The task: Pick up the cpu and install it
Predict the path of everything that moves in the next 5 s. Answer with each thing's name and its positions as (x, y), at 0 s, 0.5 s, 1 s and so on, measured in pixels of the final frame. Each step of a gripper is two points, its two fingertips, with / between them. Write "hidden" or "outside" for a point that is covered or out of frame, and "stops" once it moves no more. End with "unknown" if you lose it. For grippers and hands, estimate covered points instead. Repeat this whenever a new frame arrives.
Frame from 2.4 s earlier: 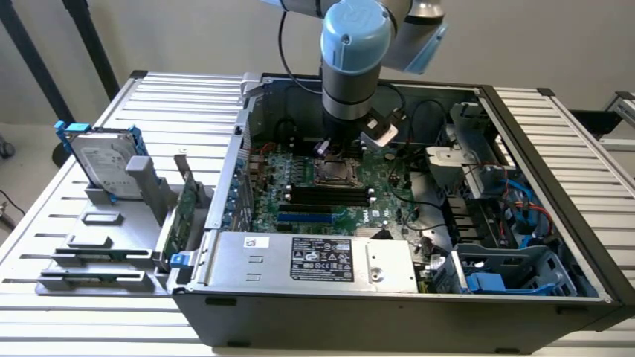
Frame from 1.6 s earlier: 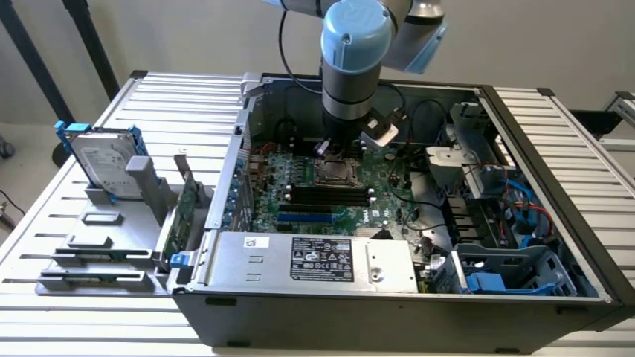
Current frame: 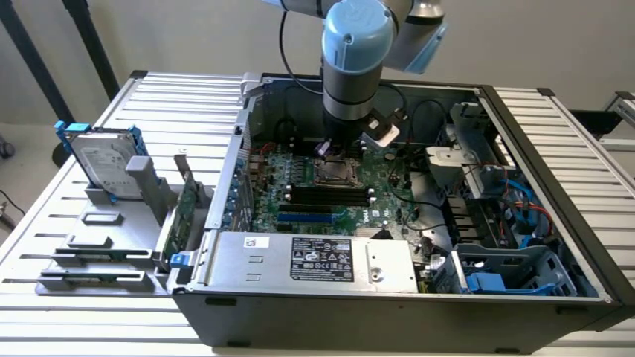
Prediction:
gripper: (342, 158)/(342, 158) (342, 158)/(342, 158) (342, 159)/(342, 158) (342, 158)/(342, 158) (342, 153)/(343, 153) (340, 152)/(340, 152) (333, 154)/(333, 154) (330, 154)/(330, 154) (330, 153)/(330, 153) (331, 155)/(331, 155) (331, 162)/(331, 161)

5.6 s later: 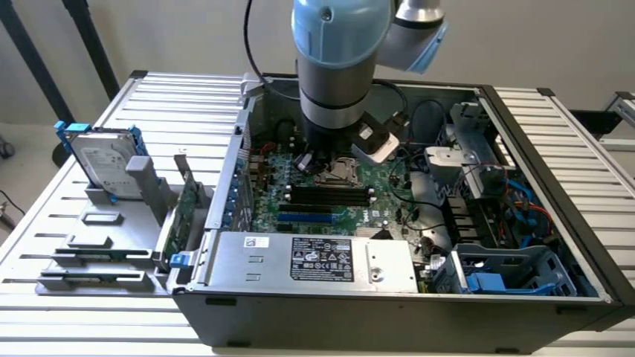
metal CPU socket lever: (347, 173) (343, 174) (340, 176) (338, 178) (337, 179) (335, 180) stops
gripper: (329, 168)/(329, 168) (324, 169)/(325, 169) (321, 171)/(322, 171) (320, 174)/(320, 174) (317, 177)/(318, 177) (315, 179)/(315, 178) (312, 180)/(313, 179) stops

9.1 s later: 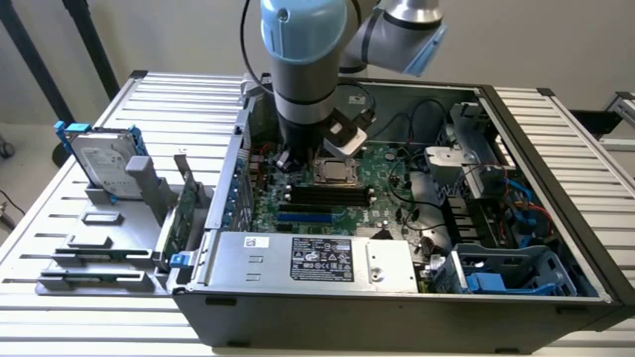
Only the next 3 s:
gripper: (308, 169)/(309, 169) (308, 159)/(309, 159) (309, 153)/(309, 153) stops

